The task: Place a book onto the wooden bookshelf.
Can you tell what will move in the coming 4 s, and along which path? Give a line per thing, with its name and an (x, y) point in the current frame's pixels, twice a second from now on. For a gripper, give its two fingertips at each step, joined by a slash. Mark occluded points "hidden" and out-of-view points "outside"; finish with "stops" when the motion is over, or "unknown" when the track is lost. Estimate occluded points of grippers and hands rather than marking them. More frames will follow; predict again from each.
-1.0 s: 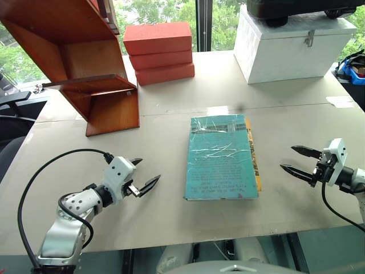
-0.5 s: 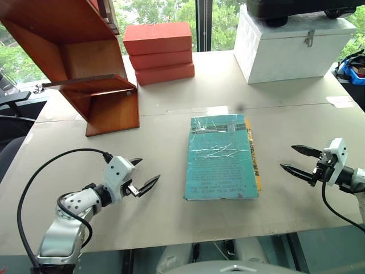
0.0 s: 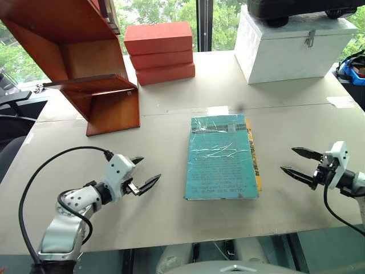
teal book: (220, 156) (220, 156) (220, 149) (222, 113) (208, 19) (109, 35) (92, 57) (84, 68) (87, 67)
left gripper: (144, 158)/(161, 174) (177, 162)/(185, 172) (201, 153)/(197, 159) (198, 122)/(196, 126) (176, 44)/(181, 51) (88, 39)/(91, 49) (68, 56)/(73, 67) (56, 62)/(71, 79) (63, 63)/(102, 91)
right gripper: (291, 148)/(280, 167) (296, 144)/(290, 170) (294, 138)/(290, 167) (297, 125)/(290, 151) (292, 91)/(283, 112) (266, 65)/(262, 86) (262, 72)/(256, 93) (266, 77)/(259, 97) (277, 84)/(268, 104)

